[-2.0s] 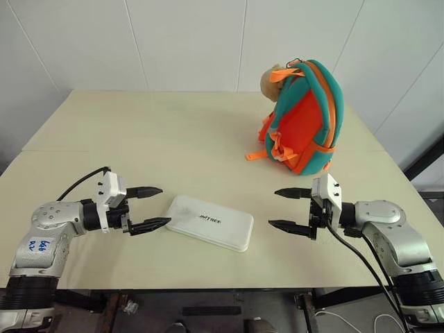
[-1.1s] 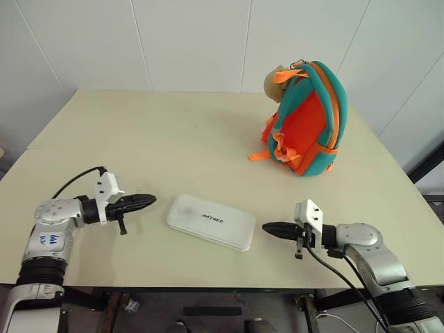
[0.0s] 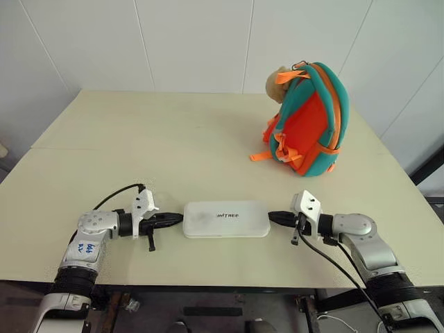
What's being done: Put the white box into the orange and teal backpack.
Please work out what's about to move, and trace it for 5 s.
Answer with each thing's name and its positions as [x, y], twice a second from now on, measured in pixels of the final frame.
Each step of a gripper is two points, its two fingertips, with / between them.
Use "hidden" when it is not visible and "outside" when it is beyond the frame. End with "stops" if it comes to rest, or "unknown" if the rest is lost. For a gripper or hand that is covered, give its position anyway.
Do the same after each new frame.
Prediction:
white box: [227, 219] [227, 219] [227, 219] [225, 220] [214, 221] [214, 221] [224, 222] [196, 196] [193, 199] [203, 199] [207, 198]
orange and teal backpack: [305, 120] [305, 120] [305, 120] [305, 120] [305, 120] [305, 120] [305, 120] [305, 120] [305, 120] [306, 119] [345, 145]
tan plush zipper charm: [275, 84] [275, 84] [275, 84] [275, 84] [275, 84] [275, 84] [275, 84] [275, 84] [276, 84] [277, 83] [297, 110]
left gripper: [183, 216]/[183, 219] [182, 207]/[184, 216] [166, 209]/[176, 225] [183, 220]/[187, 221] [196, 226]/[200, 223] [198, 225]/[201, 216] [204, 227]/[205, 223] [182, 205]/[183, 199] [181, 210]/[181, 205] [189, 210]/[190, 204] [194, 209]/[195, 204]
right gripper: [268, 214]/[268, 216] [270, 211]/[269, 223] [298, 207]/[292, 232] [277, 213]/[274, 239] [255, 213]/[251, 241] [262, 220]/[260, 248] [268, 222]/[262, 252] [296, 167]/[278, 188] [345, 136]/[321, 152] [322, 130]/[305, 137] [375, 156]/[364, 161]

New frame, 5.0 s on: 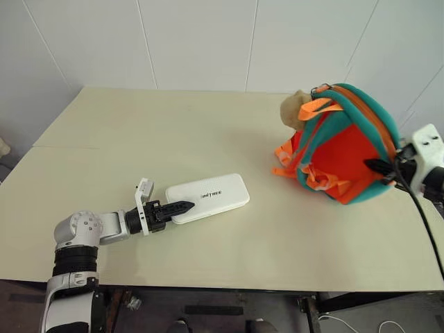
white box: [207, 198] [212, 198] [212, 198] [211, 198] [204, 198] [172, 187] [155, 169] [176, 162] [203, 170] hidden hidden
orange and teal backpack: [345, 145] [366, 157] [368, 157] [361, 156] [357, 152] [308, 155] [269, 174] [270, 175] [268, 177] [265, 175] [263, 174]
tan plush zipper charm: [297, 110] [318, 118] [317, 121] [313, 121] [310, 117] [253, 137] [223, 171] [228, 175] [225, 183] [224, 179] [223, 177]
left gripper: [194, 209]/[195, 204] [198, 208]/[199, 203] [198, 208]/[198, 203] [197, 209]/[198, 204] [191, 209]/[191, 204] [162, 199]/[162, 194] [144, 187]/[144, 184] [158, 175]/[162, 180] [188, 166]/[190, 183] [202, 154]/[203, 173] [203, 148]/[204, 169]
right gripper: [375, 156]/[364, 161] [387, 173]/[377, 179] [421, 182]/[398, 212] [342, 166]/[316, 180] [312, 147]/[291, 153] [257, 168]/[248, 170] [254, 208]/[249, 213] [259, 207]/[255, 211] [255, 208]/[251, 212] [252, 208]/[248, 212] [250, 207]/[245, 212]

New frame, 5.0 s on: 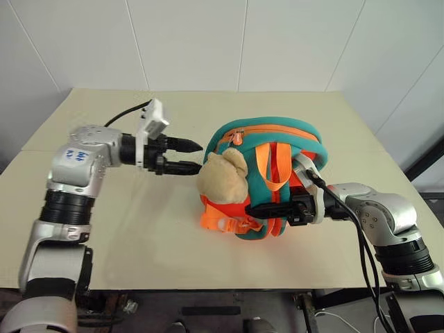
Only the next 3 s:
tan plush zipper charm: [223, 177] [223, 176] [233, 173] [176, 144] [185, 192] [193, 196] [191, 185]
left gripper: [203, 148]/[204, 169] [199, 169]/[197, 196] [225, 165]/[227, 184] [166, 137]/[166, 146] [178, 189]/[178, 196] [179, 199]/[182, 215] [166, 196]/[171, 221]
right gripper: [250, 207]/[245, 212] [249, 205]/[244, 209] [247, 203]/[242, 206] [246, 204]/[241, 207] [249, 198]/[245, 203] [273, 195]/[268, 209] [305, 195]/[299, 223]

